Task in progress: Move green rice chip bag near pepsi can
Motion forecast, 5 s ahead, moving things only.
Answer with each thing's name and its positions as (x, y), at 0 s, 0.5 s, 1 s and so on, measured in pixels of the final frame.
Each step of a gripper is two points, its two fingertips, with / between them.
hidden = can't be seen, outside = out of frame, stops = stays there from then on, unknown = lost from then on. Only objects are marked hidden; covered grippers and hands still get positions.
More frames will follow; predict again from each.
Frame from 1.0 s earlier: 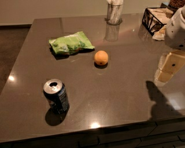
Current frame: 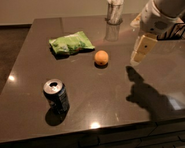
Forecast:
green rice chip bag: (71, 44) (71, 44) (71, 44) (71, 44) (71, 44) (70, 44) (69, 45) (63, 48) (54, 52) (49, 58) (53, 63)
robot gripper: (134, 64)/(132, 25) (111, 56)/(111, 22) (89, 49)/(89, 19) (83, 50)/(84, 25) (77, 52)/(78, 30) (72, 52)/(74, 37) (70, 48)/(71, 44) (63, 46)/(63, 43) (53, 47)/(53, 45) (49, 52)/(48, 49) (53, 58)/(52, 55)

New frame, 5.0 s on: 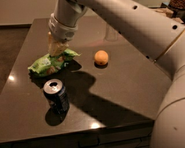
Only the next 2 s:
green rice chip bag: (53, 63) (57, 68) (57, 73) (57, 76) (56, 77)
robot gripper: (53, 58)/(52, 55) (58, 65)/(57, 61) (57, 69)/(56, 66) (56, 72)/(55, 68) (56, 73)/(55, 69)

